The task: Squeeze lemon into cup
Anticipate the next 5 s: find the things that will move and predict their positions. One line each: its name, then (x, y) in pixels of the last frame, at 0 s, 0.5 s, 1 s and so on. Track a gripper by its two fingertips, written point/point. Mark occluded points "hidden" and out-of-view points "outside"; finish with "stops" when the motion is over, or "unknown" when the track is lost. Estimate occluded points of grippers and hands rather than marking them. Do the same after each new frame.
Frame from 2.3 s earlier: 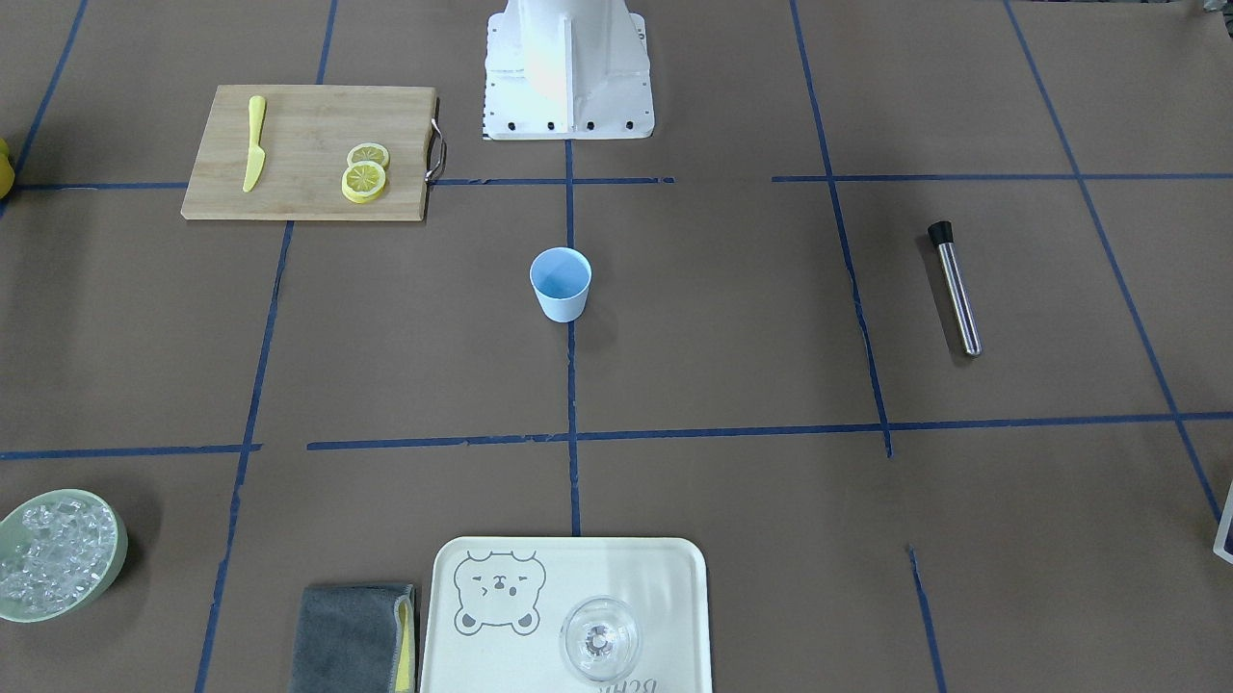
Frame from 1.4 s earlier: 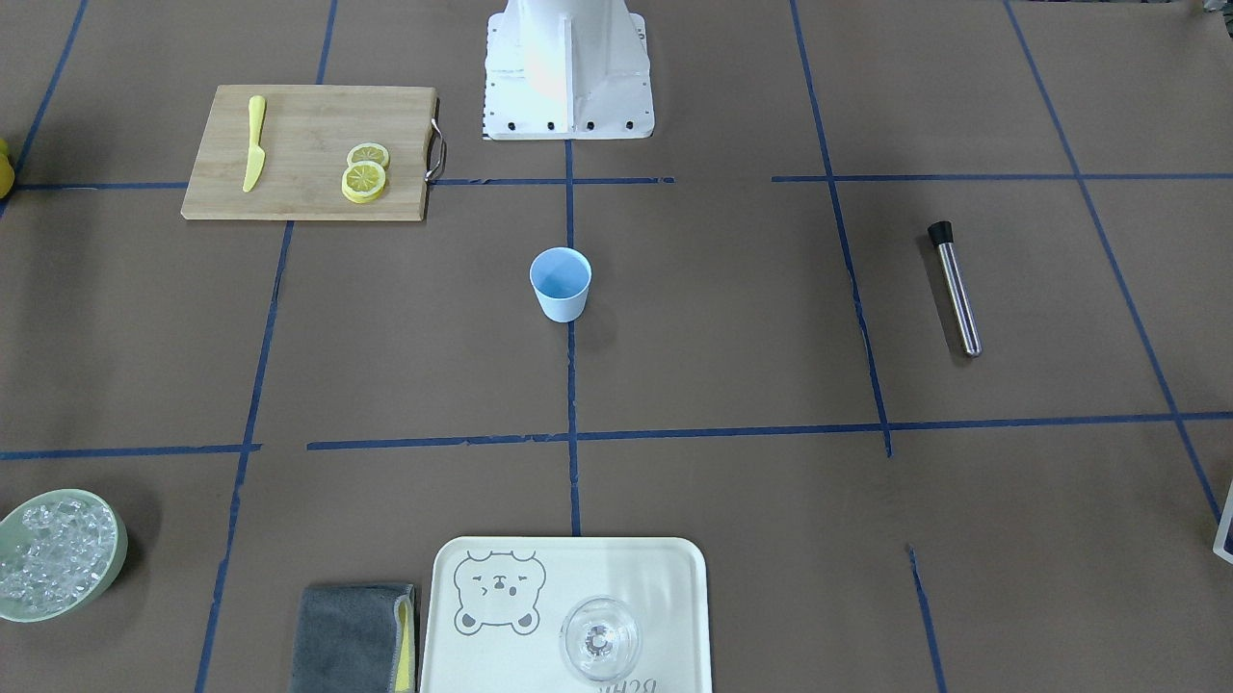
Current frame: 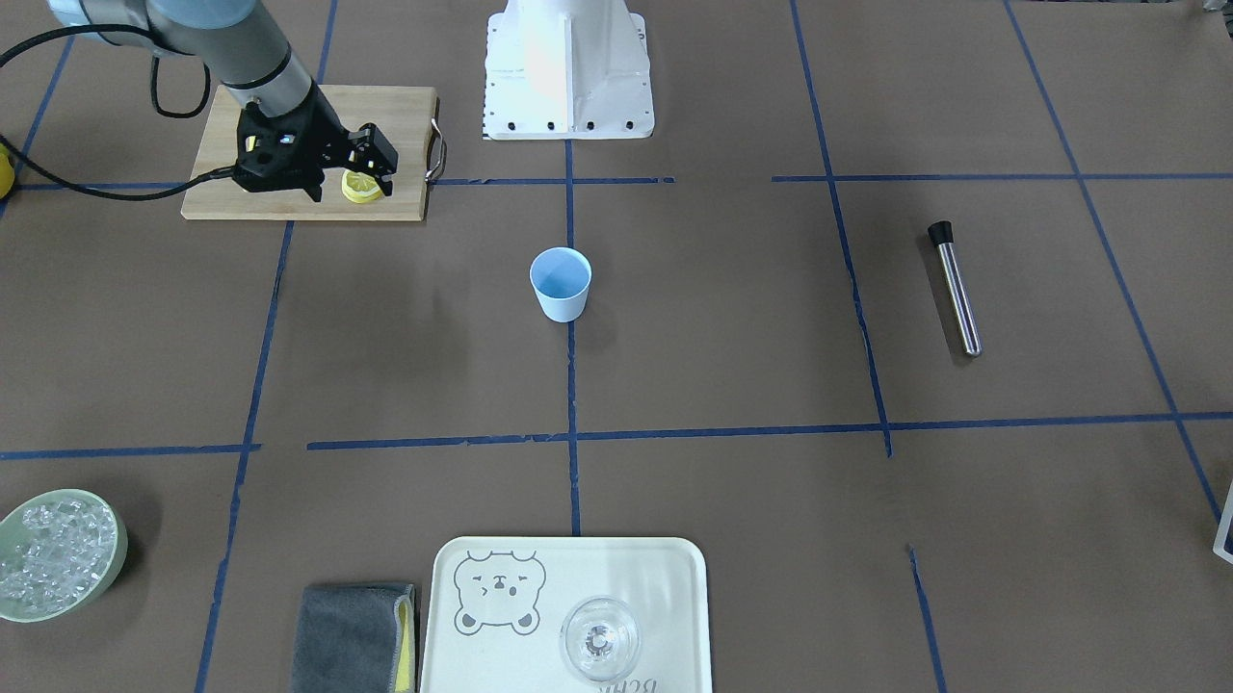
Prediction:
robot's right gripper: (383, 193)/(318, 200) (390, 182)/(327, 184) (380, 181)/(318, 177) (383, 180)/(323, 175) (394, 179)/(334, 175) stops

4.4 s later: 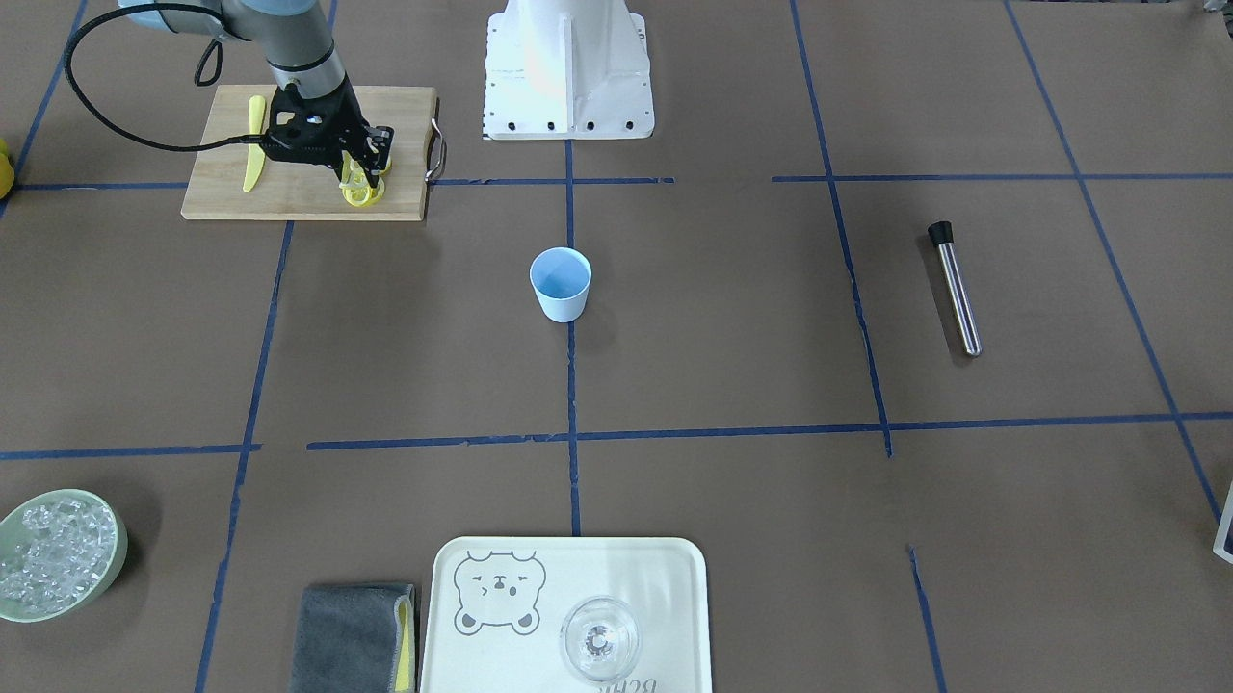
lemon slice: (356, 177) (357, 177) (360, 178) (376, 183) (439, 210) (503, 237) (549, 256) (550, 259) (555, 273) (561, 287) (561, 287)
robot's left gripper: outside outside outside outside outside outside outside outside outside (1179, 306)/(1111, 286) (1048, 307)/(990, 299)
robot's right gripper: (373, 185)/(344, 183) (371, 182)/(344, 180) (380, 183)/(350, 182) (438, 202)/(408, 200) (501, 228)/(469, 227) (551, 248)/(518, 246) (569, 262)/(533, 258) (574, 263)/(527, 258) (571, 257)/(508, 251) (431, 253)/(362, 248) (284, 268)/(208, 266)

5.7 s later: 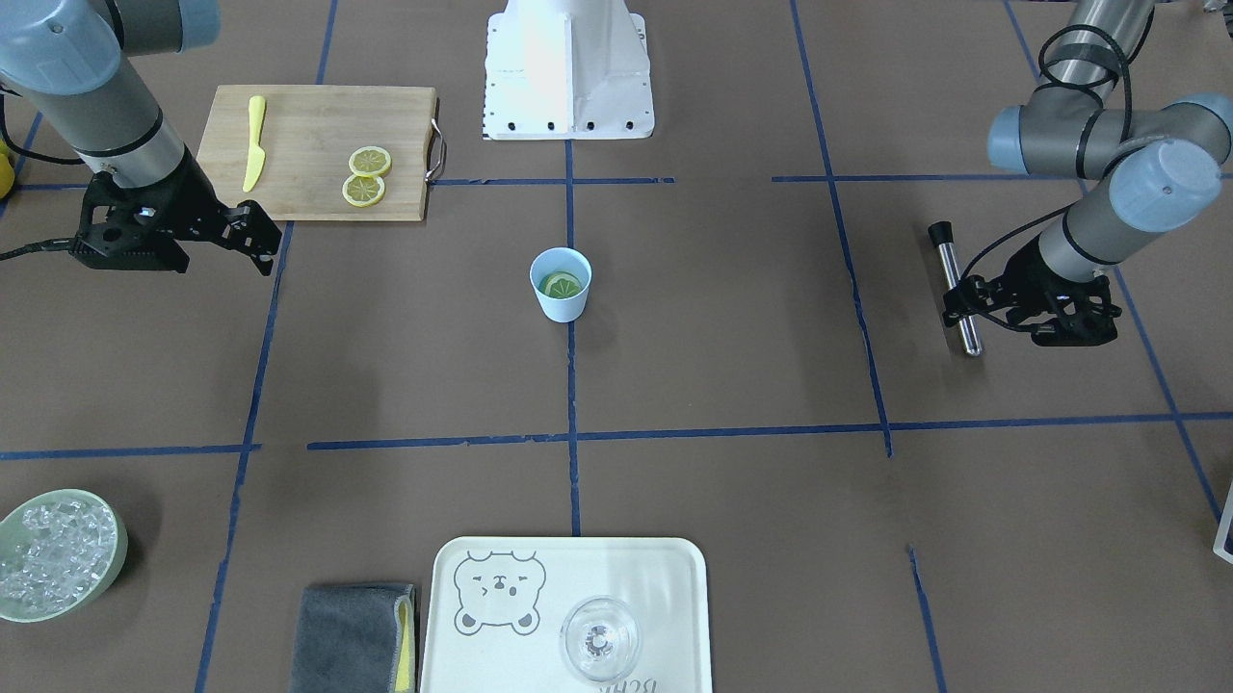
steel muddler with black tip: (954, 287) (955, 288) (956, 288) (948, 283) (914, 260) (802, 252) (682, 244) (622, 243) (585, 243) (565, 252) (559, 268)
robot's left gripper: (1004, 321)/(946, 321) (995, 331)/(943, 331) (988, 330)/(940, 330) (973, 335)/(955, 335) (934, 314)/(915, 311) (810, 275)/(789, 265) (672, 280)/(650, 264) (595, 253)/(572, 236) (583, 244)/(559, 229) (581, 253)/(557, 239) (564, 274)/(542, 262)
robot's right gripper: (265, 269)/(188, 268) (267, 271)/(190, 270) (269, 271)/(192, 269) (272, 267)/(196, 266) (278, 257)/(202, 257) (280, 246)/(204, 248) (278, 245)/(202, 246) (242, 233)/(166, 234) (149, 249)/(68, 253) (87, 260)/(4, 268) (74, 257)/outside

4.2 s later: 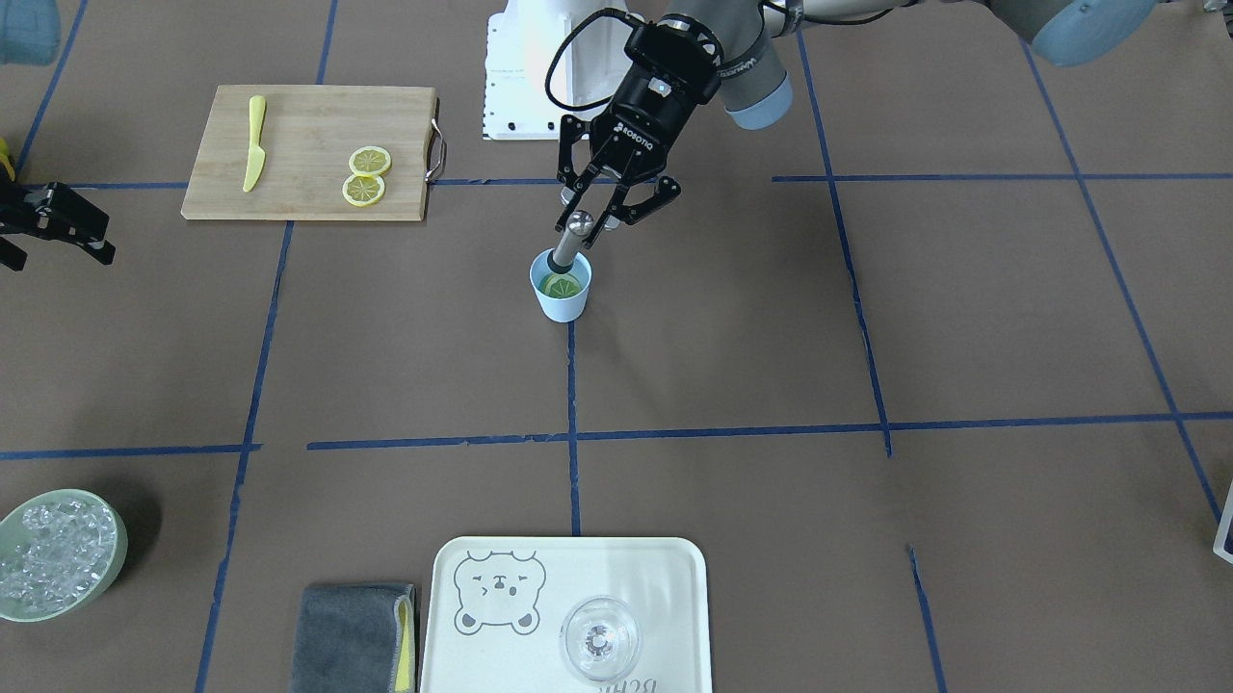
steel muddler with black tip: (568, 243) (562, 259) (559, 271) (559, 274) (560, 263) (613, 247) (751, 247) (890, 248) (979, 251) (980, 259) (981, 267)
robot's left gripper: (584, 249)/(560, 234) (574, 262)/(552, 249) (562, 281)/(540, 270) (562, 286)/(541, 274) (557, 263)/(534, 250) (593, 241)/(566, 226) (714, 302)/(688, 287) (936, 315)/(914, 304) (1038, 261)/(1020, 256) (1050, 306)/(1032, 306) (994, 313)/(977, 312)
robot's right gripper: (108, 257)/(26, 263) (80, 259)/outside (71, 256)/outside (70, 255)/outside (71, 255)/outside (53, 251)/outside outside outside outside outside outside

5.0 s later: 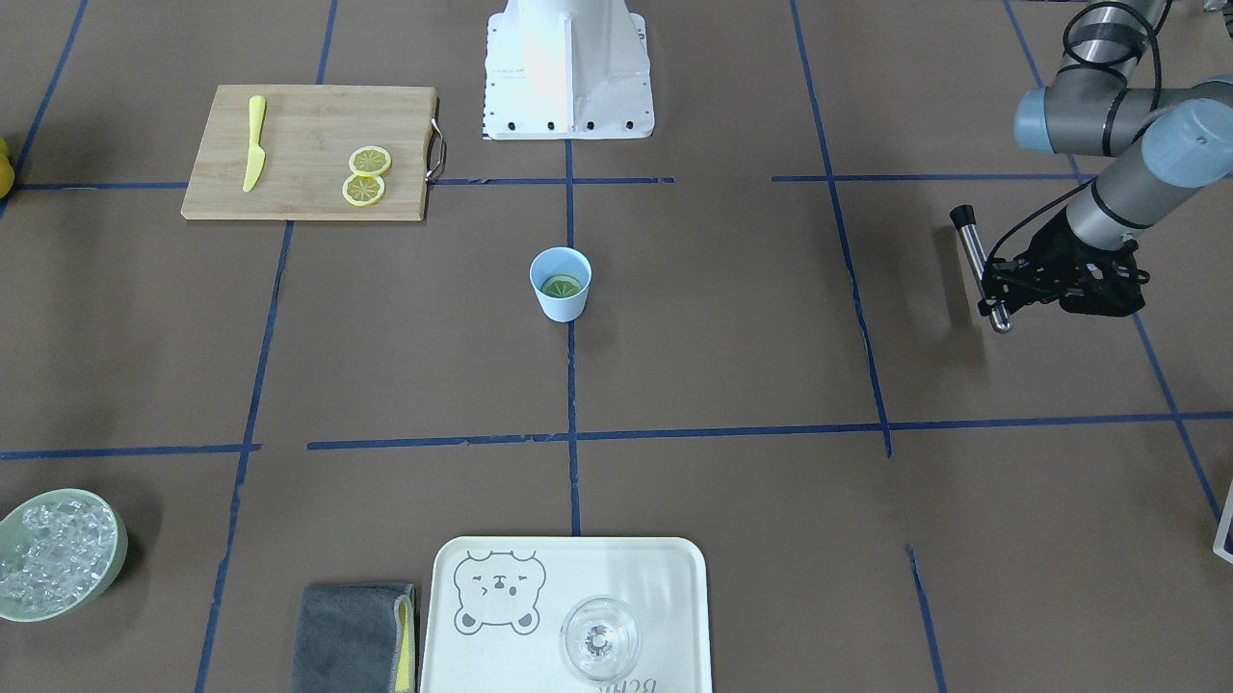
robot's left gripper: (993, 313)/(975, 312) (987, 318)/(970, 317) (989, 320)/(971, 318) (1011, 322)/(974, 318) (1109, 323)/(1043, 311) outside/(1204, 279) outside outside outside outside outside

